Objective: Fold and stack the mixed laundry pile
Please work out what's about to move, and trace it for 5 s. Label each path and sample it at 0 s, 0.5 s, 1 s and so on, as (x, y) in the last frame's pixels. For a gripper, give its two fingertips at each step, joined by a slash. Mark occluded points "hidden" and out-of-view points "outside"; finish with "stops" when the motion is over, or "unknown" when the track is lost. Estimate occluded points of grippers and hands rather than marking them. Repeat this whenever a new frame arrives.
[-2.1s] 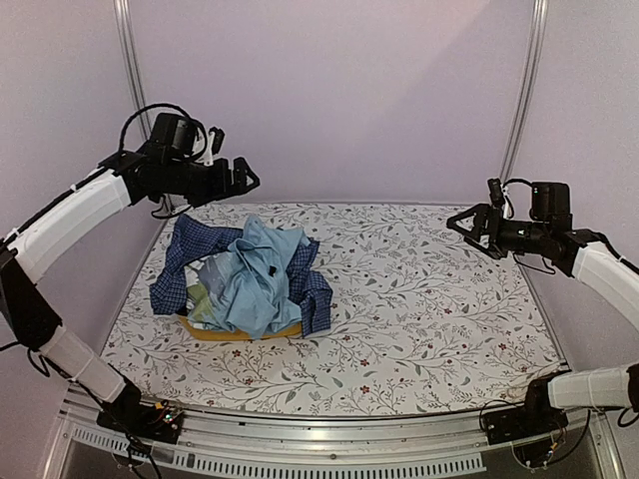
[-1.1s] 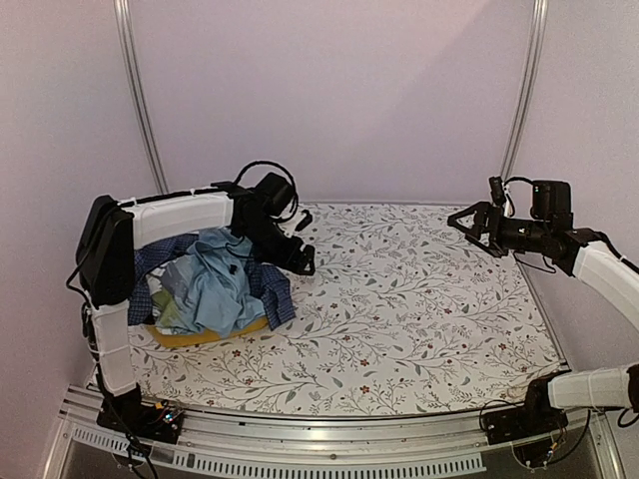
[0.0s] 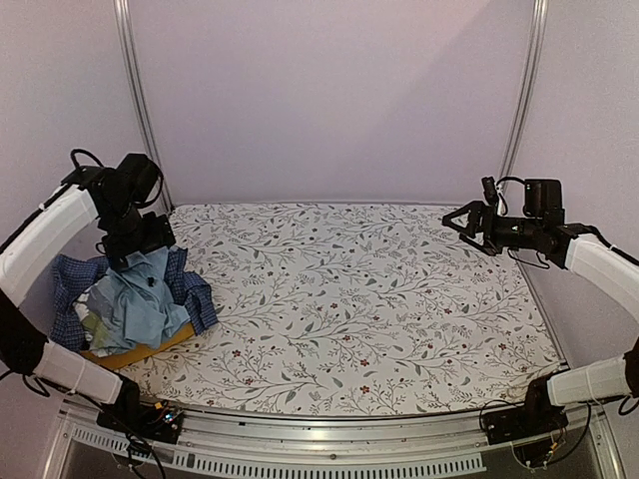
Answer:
light blue T-shirt: (135, 301) (137, 305) (154, 219) (265, 156) (328, 236) (387, 317) (387, 317) (371, 309) (352, 301) (346, 301) (352, 298)
robot's left gripper: (129, 263)/(168, 247) (129, 291)/(143, 285) (150, 138)/(150, 138) (303, 41)/(303, 41) (230, 164)/(251, 144) (297, 246)/(324, 249) (356, 303)/(377, 321) (328, 297)/(329, 297) (295, 272)/(296, 272) (285, 273)/(286, 272) (252, 267)/(258, 264)
robot's right gripper: (442, 221)/(458, 236) (442, 218)/(458, 234) (441, 216)/(457, 232) (442, 213)/(457, 229) (443, 215)/(460, 230) (437, 240)/(457, 254) (436, 266)/(460, 281) (444, 301)/(468, 313) (421, 315)/(443, 323) (400, 333)/(401, 333) (457, 274)/(457, 275)

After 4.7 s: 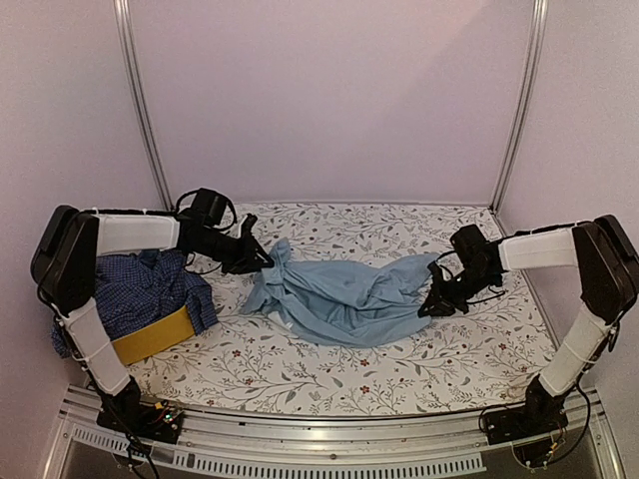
light blue T-shirt: (341, 297) (361, 298) (370, 300) (367, 296) (360, 276) (353, 247) (346, 219) (352, 188) (359, 130) (348, 193) (357, 232)
robot's left gripper: (269, 267)/(273, 264) (252, 280)/(269, 271) (283, 290)/(309, 278) (299, 288)/(299, 288) (267, 176)/(267, 176) (241, 231)/(241, 231) (215, 87)/(215, 87) (228, 85)/(228, 85) (232, 49)/(232, 49) (253, 205)/(253, 205) (266, 224)/(266, 224)
robot's right gripper: (423, 311)/(424, 311) (454, 305)/(455, 305) (452, 316)/(453, 316) (454, 318)/(454, 318) (470, 208)/(470, 209) (474, 253)/(475, 254) (501, 103)/(501, 103) (473, 93)/(473, 94) (471, 49)/(471, 49) (447, 191)/(447, 192) (460, 223)/(461, 224)

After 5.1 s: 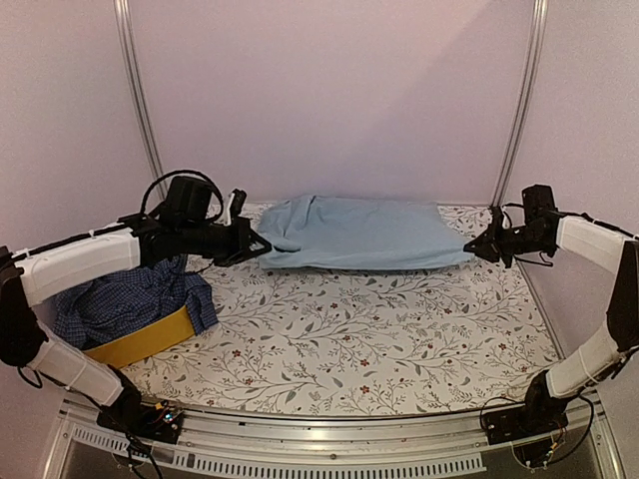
light blue T-shirt: (361, 235) (359, 296) (359, 296) (359, 296) (356, 299) (353, 301) (350, 302) (349, 300) (349, 298) (350, 300) (352, 305)
robot's left gripper: (271, 249)/(271, 249) (225, 311)/(245, 297) (257, 338)/(277, 342) (253, 357)/(261, 360) (223, 396)/(223, 396) (221, 373)/(234, 374) (248, 291)/(262, 289) (213, 291)/(228, 290) (256, 284)/(274, 284) (253, 301)/(272, 300) (223, 322)/(245, 320)
robot's right gripper: (466, 250)/(467, 250) (477, 279)/(493, 299) (441, 295)/(459, 310) (435, 301)/(453, 316) (437, 301)/(455, 319) (444, 290)/(464, 306) (443, 309)/(462, 326) (440, 299)/(458, 317) (453, 287)/(472, 303) (453, 321)/(472, 343) (464, 321)/(486, 347)

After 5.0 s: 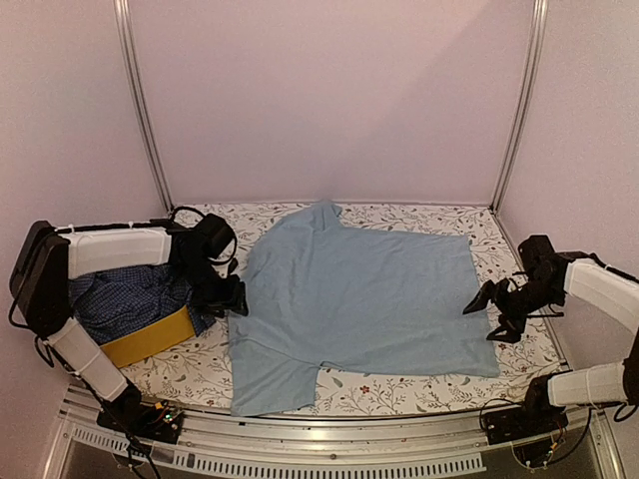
light blue T-shirt: (352, 305) (352, 305) (352, 305) (348, 300) (344, 296) (340, 291) stops
robot's left gripper: (225, 316)/(247, 314) (261, 203)/(278, 200) (265, 230)/(279, 227) (264, 232)/(264, 232) (244, 228)/(244, 228) (228, 212)/(251, 203) (254, 270)/(286, 264) (240, 344)/(266, 334) (234, 350)/(258, 337) (218, 372)/(241, 359) (228, 379)/(245, 371)
robot's right gripper: (465, 312)/(488, 338) (455, 250)/(478, 267) (440, 240)/(460, 253) (435, 241)/(453, 253) (422, 225)/(439, 235) (434, 209)/(456, 223) (464, 272)/(485, 290) (483, 333)/(498, 347) (481, 336)/(491, 346) (482, 339)/(482, 340) (483, 341)/(483, 341)

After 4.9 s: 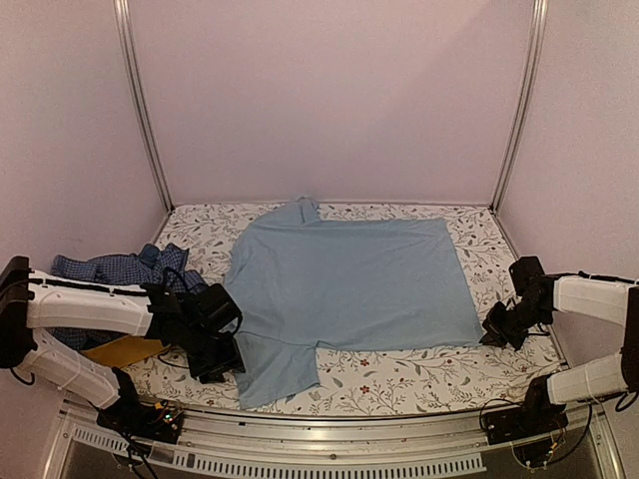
light blue T-shirt: (339, 290) (339, 290) (343, 288) (343, 279) (345, 271) (346, 268) stops
robot's left gripper: (225, 379)/(244, 370) (241, 373)/(241, 373) (244, 346)/(244, 346) (239, 304)/(239, 304) (245, 277)/(245, 277) (253, 261)/(253, 261) (255, 257)/(255, 257) (258, 254)/(258, 254) (259, 250)/(260, 250) (221, 256)/(242, 246) (230, 286)/(243, 284)
robot's right gripper: (483, 341)/(483, 341) (484, 339)/(485, 340) (488, 334)/(489, 335) (490, 311)/(491, 312) (485, 304)/(485, 304) (481, 294)/(481, 295) (477, 286)/(478, 286) (474, 285)/(475, 286) (472, 284)/(474, 287) (474, 268)/(492, 286) (466, 291)/(480, 305)

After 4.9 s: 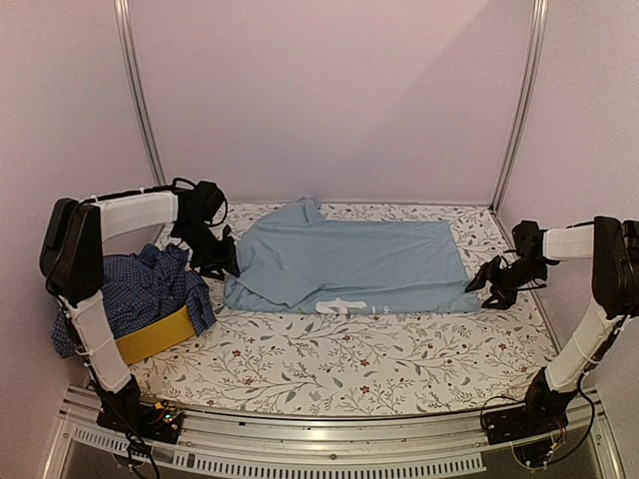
light blue T-shirt: (346, 265) (348, 265) (362, 273) (364, 278) stops
robot's left gripper: (226, 279)/(240, 276) (229, 300)/(244, 300) (243, 312)/(249, 312) (236, 319)/(251, 320) (243, 278)/(259, 273) (247, 293)/(259, 285) (243, 293)/(254, 287) (246, 289)/(257, 282) (247, 289)/(257, 282) (247, 289)/(256, 283) (249, 297)/(255, 294)
robot's right gripper: (467, 289)/(483, 305) (463, 294)/(473, 303) (488, 315)/(489, 315) (492, 317)/(495, 320) (472, 289)/(488, 307) (381, 267)/(392, 278) (313, 289)/(321, 298) (301, 320)/(310, 329) (301, 320)/(310, 329) (302, 324)/(303, 325) (302, 324)/(303, 325)

